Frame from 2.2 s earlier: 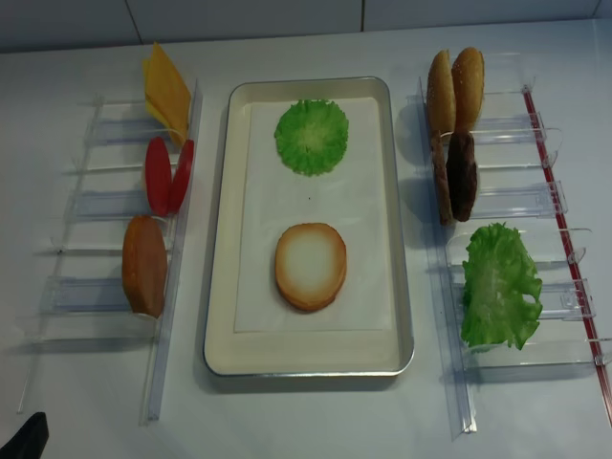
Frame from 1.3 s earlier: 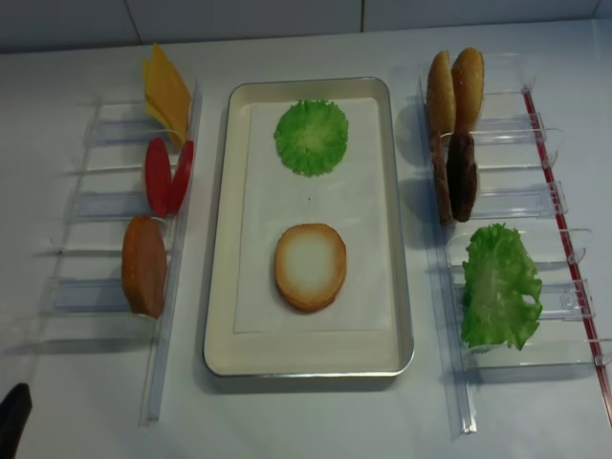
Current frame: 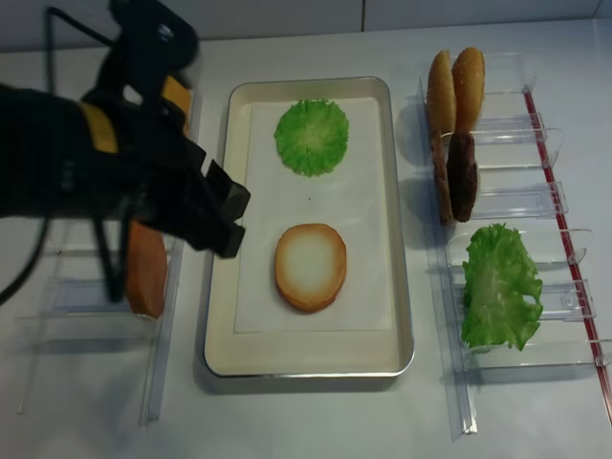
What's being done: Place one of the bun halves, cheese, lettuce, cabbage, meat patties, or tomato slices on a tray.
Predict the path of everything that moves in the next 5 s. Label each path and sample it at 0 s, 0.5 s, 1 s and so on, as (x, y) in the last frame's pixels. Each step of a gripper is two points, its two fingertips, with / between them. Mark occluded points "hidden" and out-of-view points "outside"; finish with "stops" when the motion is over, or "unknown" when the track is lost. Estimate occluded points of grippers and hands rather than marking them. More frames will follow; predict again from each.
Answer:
red tomato slice: hidden (182, 176) (182, 176) (182, 176) (182, 176) (181, 176) (182, 174) (203, 172) (247, 181) (278, 208) (310, 235)
black robot gripper: (245, 196)/(201, 155) (219, 147)/(188, 138) (205, 162)/(174, 155) (199, 171)/(170, 164) (197, 174)/(171, 168) (191, 173)/(173, 169) (186, 170)/(179, 169) (207, 166)/(198, 163) (247, 168)/(236, 165) (270, 188)/(261, 190) (294, 208)/(287, 215)

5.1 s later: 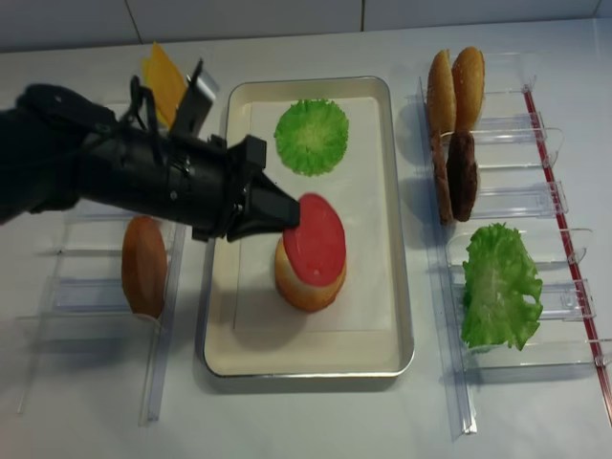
red tomato slice: (315, 239) (305, 238) (307, 232) (308, 233) (312, 241) (313, 249) (313, 246) (313, 244) (313, 244) (315, 247) (313, 251)
black robot gripper: (297, 211)/(291, 219) (289, 213)/(283, 221) (290, 207)/(285, 216) (291, 209)/(286, 217) (297, 216)/(290, 224) (297, 224)/(291, 232) (297, 222)/(291, 229) (297, 219)/(291, 227) (298, 219)/(291, 227) (299, 222)/(293, 229) (300, 227)/(294, 235)

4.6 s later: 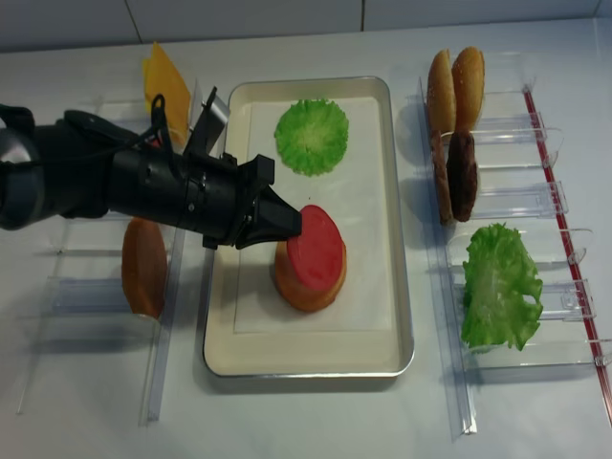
red tomato slice: (315, 248) (313, 252) (309, 258) (301, 261) (296, 261) stops
black robot gripper: (299, 223)/(293, 230) (301, 228)/(294, 236) (306, 226)/(289, 243) (307, 219)/(278, 238) (276, 184)/(245, 194) (226, 125)/(195, 129) (177, 91)/(143, 87) (134, 187)/(85, 170) (106, 342)/(40, 312) (81, 425)/(9, 391) (69, 442)/(0, 417)

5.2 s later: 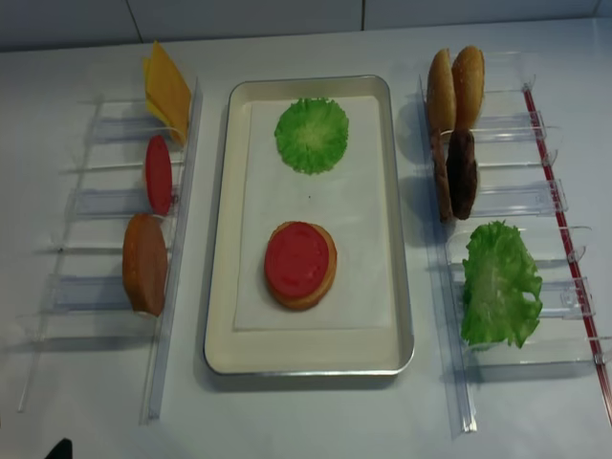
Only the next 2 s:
black robot gripper: (68, 442)/(0, 421) (54, 427)/(0, 410) (50, 423)/(0, 407) stops

